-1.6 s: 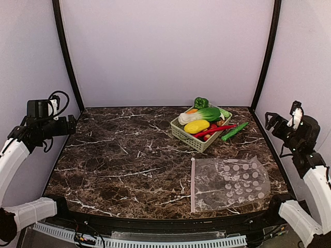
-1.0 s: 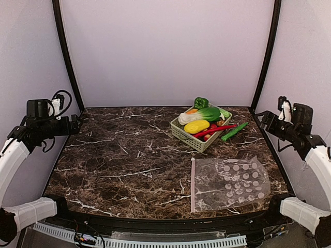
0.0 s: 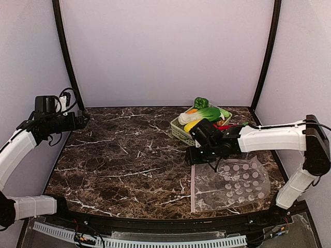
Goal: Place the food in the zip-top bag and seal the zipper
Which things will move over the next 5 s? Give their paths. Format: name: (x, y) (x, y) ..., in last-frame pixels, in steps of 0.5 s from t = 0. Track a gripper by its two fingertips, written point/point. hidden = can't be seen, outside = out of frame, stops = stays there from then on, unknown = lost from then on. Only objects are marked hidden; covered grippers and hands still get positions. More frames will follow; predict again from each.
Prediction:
clear zip-top bag: (229, 184) (230, 184) (231, 184) (232, 185) (234, 183) (223, 175) (212, 167) (185, 158) (173, 160) stops
left gripper: (89, 116)/(88, 121) (89, 116)/(88, 121) (89, 116)/(88, 121) (89, 116)/(88, 121) (89, 116)/(88, 121) (108, 117)/(107, 121) (128, 118)/(127, 121) (143, 110)/(144, 121) (152, 122)/(147, 135) (154, 124)/(150, 136) (155, 124)/(152, 136)
right gripper: (186, 154)/(189, 164) (186, 161)/(193, 166) (185, 168)/(198, 167) (189, 169)/(198, 168) (193, 168)/(198, 168) (185, 157)/(188, 158) (177, 145)/(178, 147) (168, 128)/(168, 131) (166, 132)/(166, 135) stops

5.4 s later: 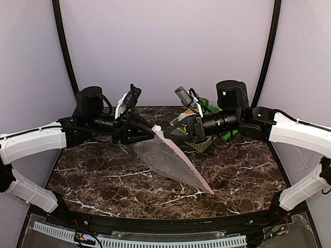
clear zip-top bag: (170, 160) (168, 159) (165, 157) (164, 157) (164, 156) (164, 156) (164, 156) (163, 157) (163, 155) (162, 153) (162, 152)
left gripper: (156, 129)/(154, 136) (157, 132)/(157, 136) (157, 135)/(157, 138) (157, 136)/(157, 139) (158, 136)/(158, 139) (158, 136)/(158, 139) (158, 137)/(158, 140) (158, 138)/(158, 141) (158, 137)/(158, 140) (157, 135)/(156, 138) (156, 134)/(155, 137)
right gripper: (164, 133)/(164, 136) (164, 134)/(165, 137) (160, 126)/(161, 131) (156, 130)/(158, 134) (156, 131)/(158, 135) (157, 131)/(158, 134) (157, 132)/(158, 135) (158, 133)/(158, 135) stops

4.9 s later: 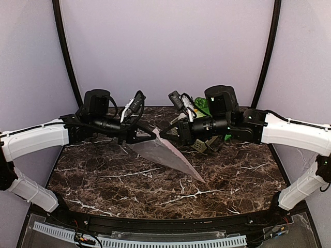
clear zip-top bag: (162, 152) (161, 150) (160, 148) (159, 145) (159, 143) (158, 140) (155, 137) (151, 134) (147, 132) (144, 130) (142, 129)
left gripper: (156, 134)/(156, 138) (154, 131)/(153, 135) (150, 126)/(149, 129) (146, 123)/(145, 126) (143, 120)/(143, 123) (140, 117)/(139, 120) (136, 113)/(135, 116) (132, 110)/(131, 113) (127, 107)/(127, 110) (123, 105)/(123, 108) (122, 104)/(122, 107)
right gripper: (160, 133)/(160, 136) (160, 134)/(161, 137) (161, 134)/(161, 137) (161, 135)/(161, 138) (161, 135)/(162, 138) (162, 136)/(163, 139) (163, 136)/(163, 139) (163, 137)/(163, 140) (163, 138)/(164, 141) stops

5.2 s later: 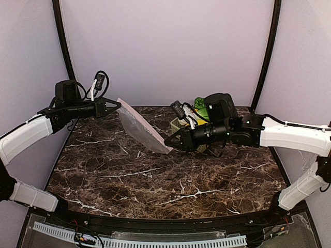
clear zip-top bag: (142, 128) (141, 128) (143, 130) (150, 138) (150, 138) (150, 139) (150, 141) (150, 141) (152, 140) (154, 135) (156, 132)
left gripper: (121, 103)/(121, 106) (121, 103)/(121, 106) (124, 101)/(123, 104) (134, 110)/(133, 113) (134, 111)/(134, 114) (134, 111)/(134, 114) (135, 111)/(134, 115) (135, 111)/(135, 114) (136, 111)/(135, 115) (134, 110)/(133, 114) (133, 113)/(133, 117)
right gripper: (164, 141)/(164, 144) (164, 142)/(164, 145) (163, 143)/(164, 147) (169, 133)/(170, 136) (170, 134)/(170, 137) (168, 136)/(169, 139) (165, 136)/(168, 141) (162, 134)/(169, 142) (161, 132)/(168, 140) (165, 127)/(168, 134) (168, 124)/(170, 131)

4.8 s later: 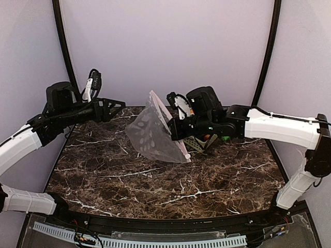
clear zip-top bag: (155, 133) (158, 131) (155, 133) (155, 132) (153, 132) (151, 131) (147, 133) (143, 137) (141, 140) (140, 142) (139, 143)
left gripper: (125, 103)/(125, 106) (143, 124)/(143, 129) (158, 118)/(158, 122) (158, 119)/(158, 123) (156, 119)/(156, 122) (152, 117)/(152, 120) (149, 119)/(149, 121) (148, 124)/(147, 127) (147, 128)/(147, 131) (146, 133)/(146, 135) (145, 133)/(145, 136)
right gripper: (167, 125)/(170, 132) (169, 124)/(170, 130) (164, 127)/(166, 132) (161, 128)/(163, 133) (161, 128)/(163, 132) (165, 126)/(166, 130) (167, 127)/(169, 131) (179, 131)/(181, 136) (202, 133)/(205, 138) (225, 134)/(228, 140) (226, 134)/(230, 141)

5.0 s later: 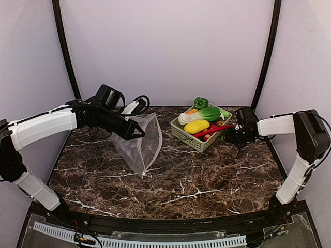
long green cucumber: (235, 131) (234, 131) (236, 128) (236, 128) (236, 127) (238, 125) (242, 119) (241, 108) (205, 110) (171, 137) (171, 146)
right gripper: (225, 134)/(230, 141) (224, 135)/(229, 141) (231, 136)/(235, 140) (231, 135)/(235, 139) (231, 135)/(235, 139) (232, 134)/(236, 137) (237, 131)/(241, 134) (239, 124)/(242, 128) (213, 128)/(215, 132) (188, 155)/(190, 159) (188, 163)/(190, 167)

